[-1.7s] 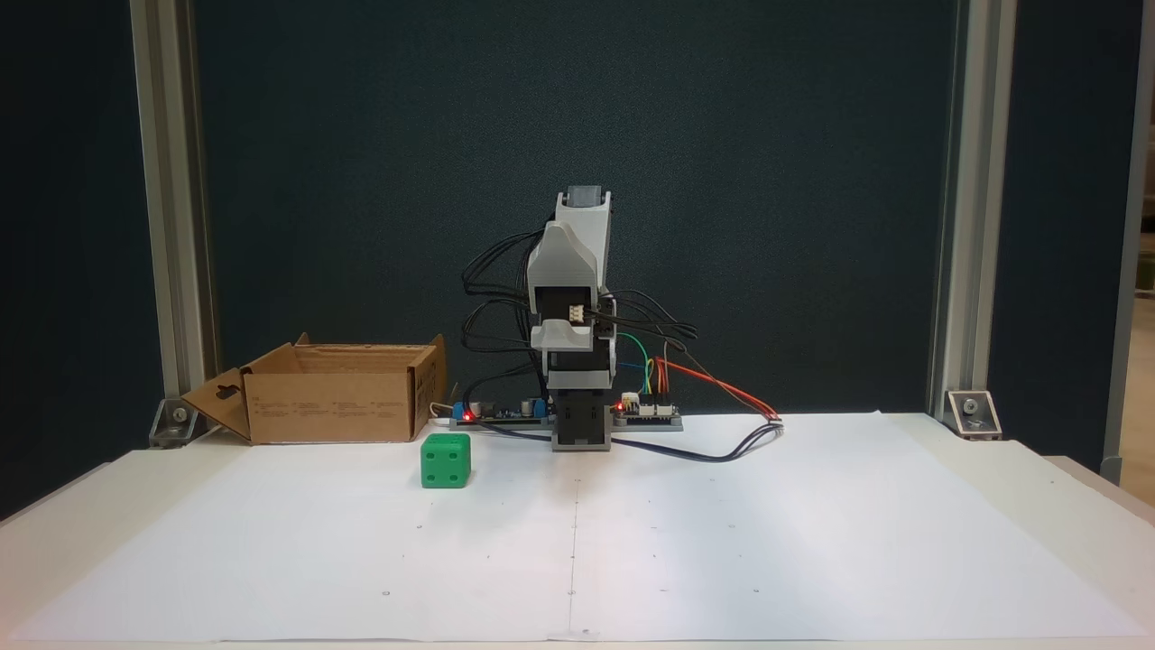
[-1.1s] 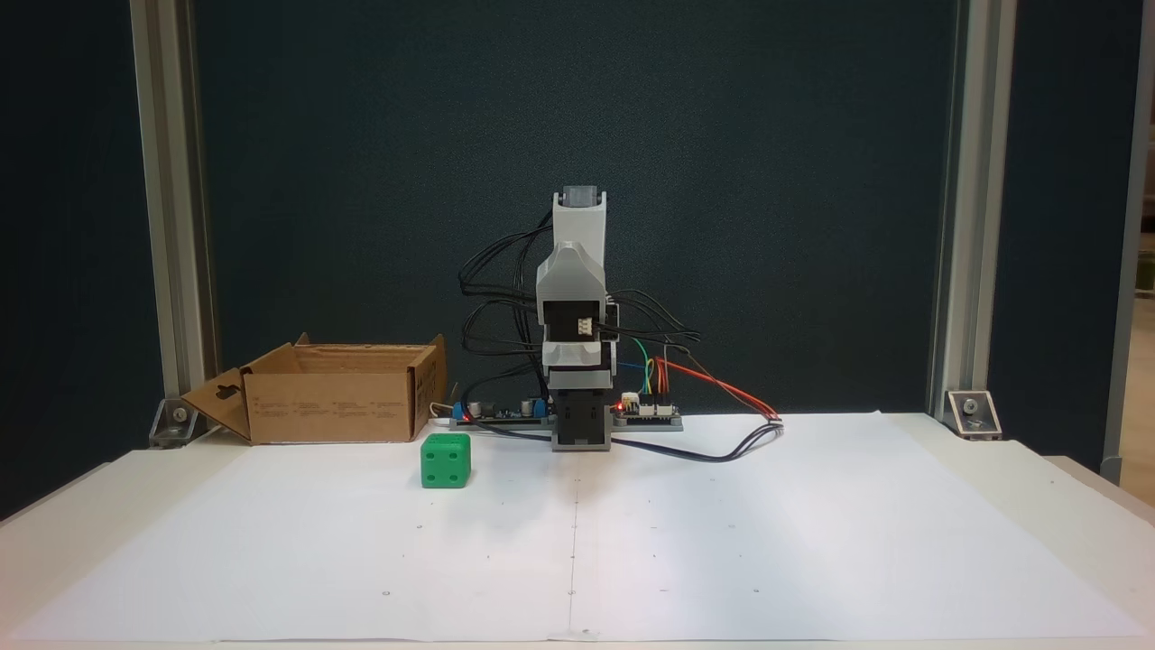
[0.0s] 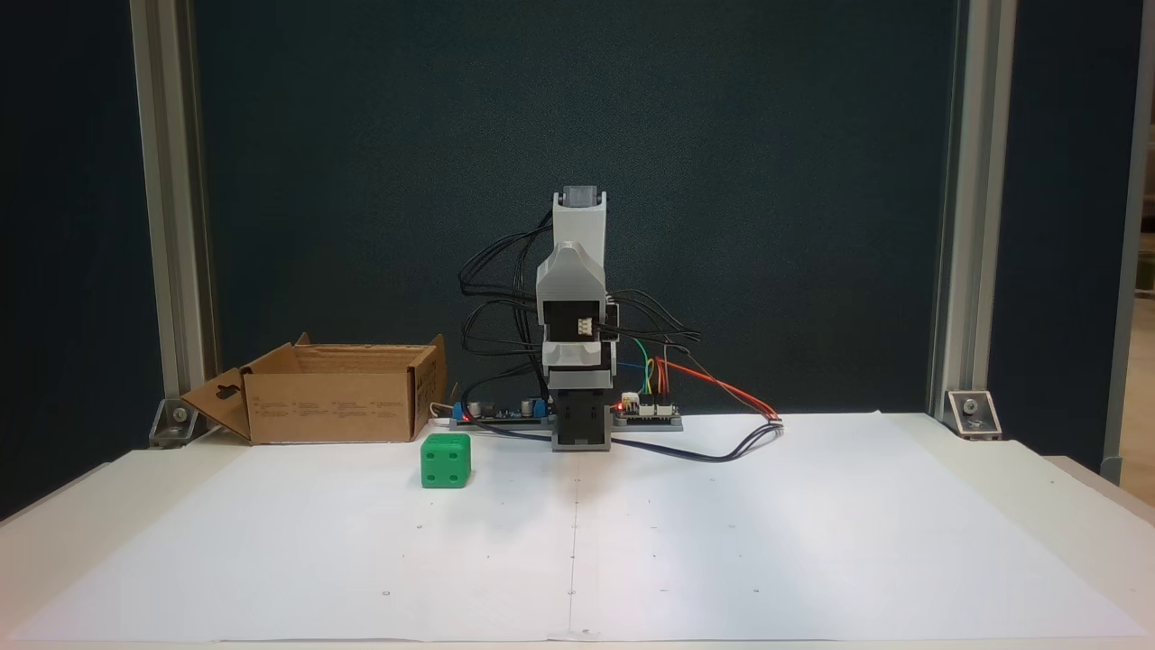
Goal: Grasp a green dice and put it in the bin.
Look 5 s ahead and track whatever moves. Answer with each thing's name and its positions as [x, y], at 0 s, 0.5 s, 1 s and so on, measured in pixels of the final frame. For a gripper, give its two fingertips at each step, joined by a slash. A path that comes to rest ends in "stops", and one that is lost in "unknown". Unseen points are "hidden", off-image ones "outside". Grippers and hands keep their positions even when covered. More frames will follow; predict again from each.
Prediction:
grey robot gripper: [568, 246]/[568, 253] [561, 253]/[561, 262] [553, 261]/[554, 272] [545, 269]/[547, 282] [523, 293]/[536, 305] [501, 318]/[525, 327] [475, 339]/[502, 345] [449, 352]/[471, 352] [445, 360]/[468, 358] [441, 392]/[465, 382] [437, 426]/[459, 414]

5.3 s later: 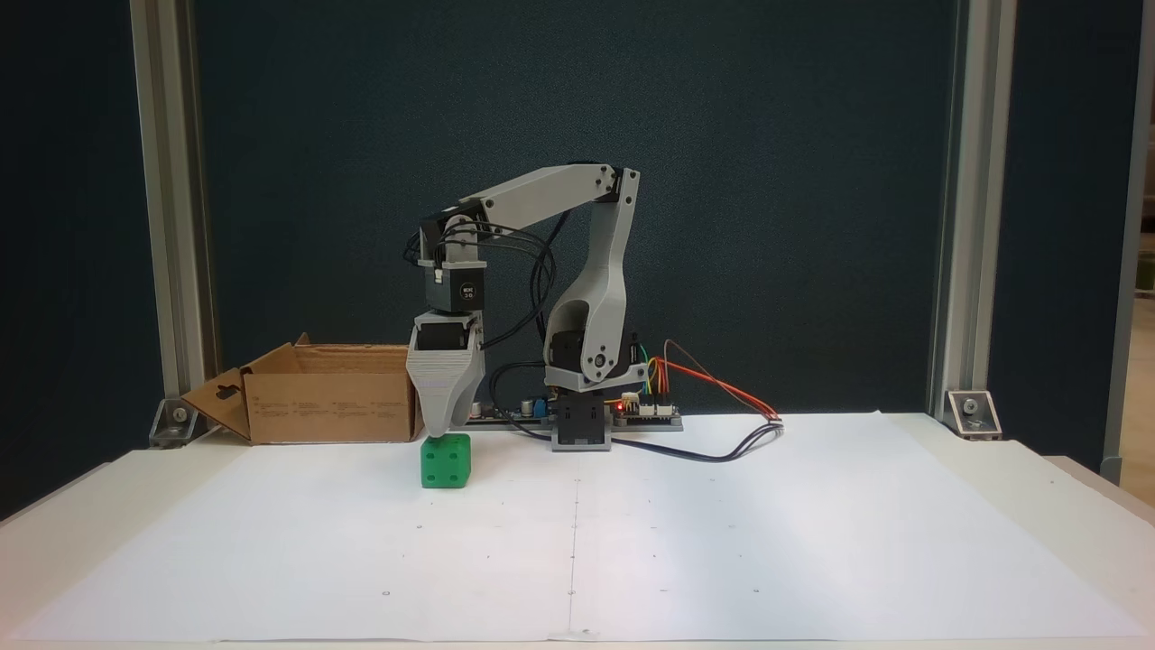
green dice: [446, 460] [446, 460] [446, 460] [446, 460] [446, 460] [446, 460] [448, 459] [426, 420] [388, 356] [350, 292] hidden
grey robot gripper: [435, 437]/[457, 424] [437, 441]/[459, 428] [434, 447]/[456, 434] [432, 464]/[453, 450] [428, 476]/[450, 462] [429, 483]/[451, 465] [436, 486]/[454, 468] [411, 445]/[436, 433] [365, 374]/[405, 373] [319, 303]/[374, 312] [289, 326]/[354, 343]

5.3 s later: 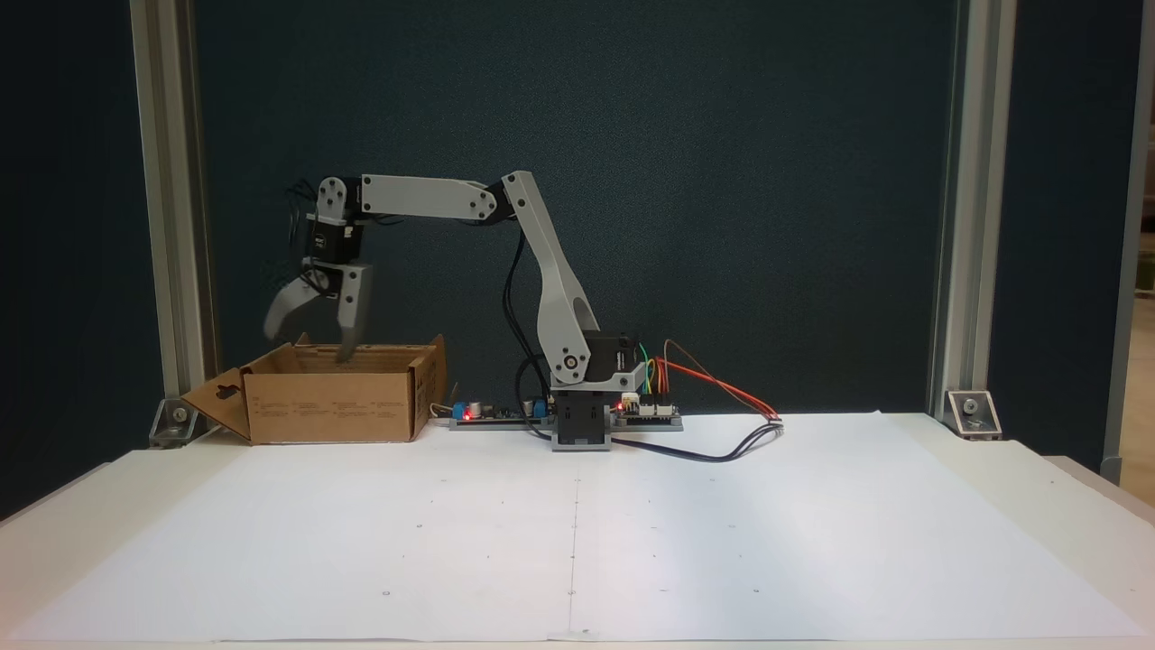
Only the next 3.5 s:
grey robot gripper: [271, 339]/[343, 361] [377, 306]/[425, 324] [484, 272]/[508, 288] [590, 238]/[590, 251] [578, 247]/[578, 258] [566, 256]/[566, 264] stops

